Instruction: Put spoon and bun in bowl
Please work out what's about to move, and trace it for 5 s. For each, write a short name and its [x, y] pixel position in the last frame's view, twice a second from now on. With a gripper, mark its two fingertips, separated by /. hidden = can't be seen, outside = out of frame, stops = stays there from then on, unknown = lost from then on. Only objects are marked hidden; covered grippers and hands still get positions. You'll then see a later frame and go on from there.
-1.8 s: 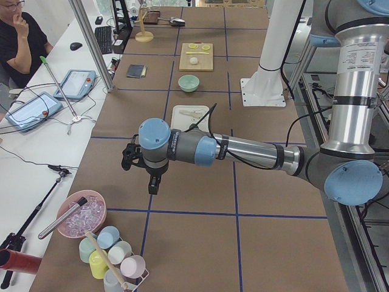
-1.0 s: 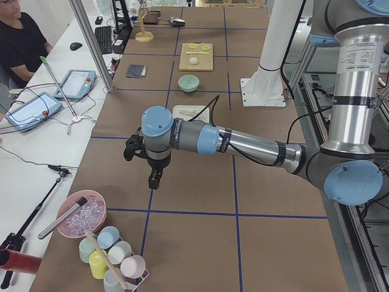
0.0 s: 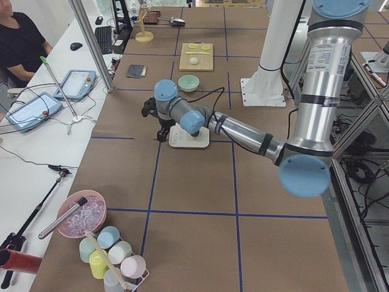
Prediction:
white spoon: hidden [191, 113] [191, 113] [191, 113] [191, 113] [191, 113] [190, 104] [184, 84] [181, 76] [182, 80] [184, 84]
robot's left gripper: [164, 141]/[173, 126] [179, 111]/[185, 99] [184, 113]/[189, 103] [184, 116]/[190, 107] [185, 117]/[189, 110] [187, 114]/[187, 112] [184, 100]/[185, 98] [180, 80]/[181, 78] [178, 75]/[179, 73] [181, 80]/[182, 78] [181, 84]/[185, 74]
robot's right gripper: [191, 8]/[189, 4] [192, 10]/[190, 7] [193, 12]/[190, 8] [193, 12]/[191, 8] [193, 12]/[191, 9] [193, 12]/[191, 9] [193, 12]/[190, 9] [193, 12]/[191, 9] [193, 13]/[190, 10] [191, 18]/[189, 15] [190, 28]/[189, 25]

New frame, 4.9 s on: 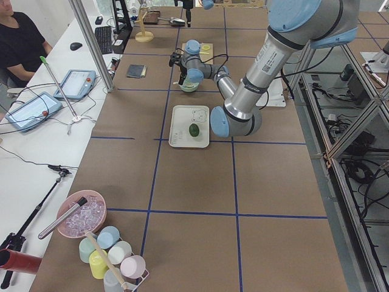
robot's left gripper: [181, 84]/[185, 74] [177, 92]/[182, 81] [171, 98]/[178, 88] [172, 100]/[179, 90] [172, 100]/[179, 90] [172, 101]/[178, 91] [171, 100]/[179, 90] [172, 102]/[179, 92] [171, 104]/[178, 94] stops
robot's right gripper: [190, 27]/[189, 24] [186, 39]/[187, 36] [188, 56]/[190, 51] [192, 61]/[194, 55] [194, 62]/[195, 57] [194, 63]/[195, 60] [194, 62]/[194, 61] [195, 71]/[195, 70] [193, 79]/[193, 79] stops

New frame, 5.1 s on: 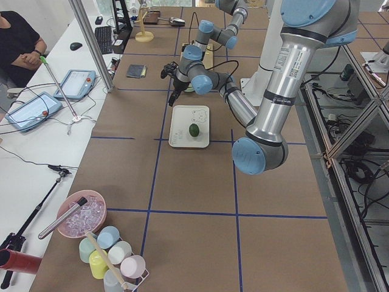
robot's left gripper: [171, 106]/[178, 95] [170, 110]/[178, 100] [161, 123]/[171, 115] [142, 151]/[157, 140] [138, 186]/[154, 170] [150, 192]/[161, 173] [154, 193]/[164, 173] [156, 196]/[165, 176] [162, 201]/[170, 180] [174, 208]/[180, 187] [174, 209]/[179, 187]
robot's right gripper: [191, 80]/[194, 77] [191, 72]/[196, 69] [191, 57]/[196, 54] [193, 34]/[195, 30] [199, 15]/[199, 11] [201, 10]/[200, 6] [197, 7]/[196, 3] stops

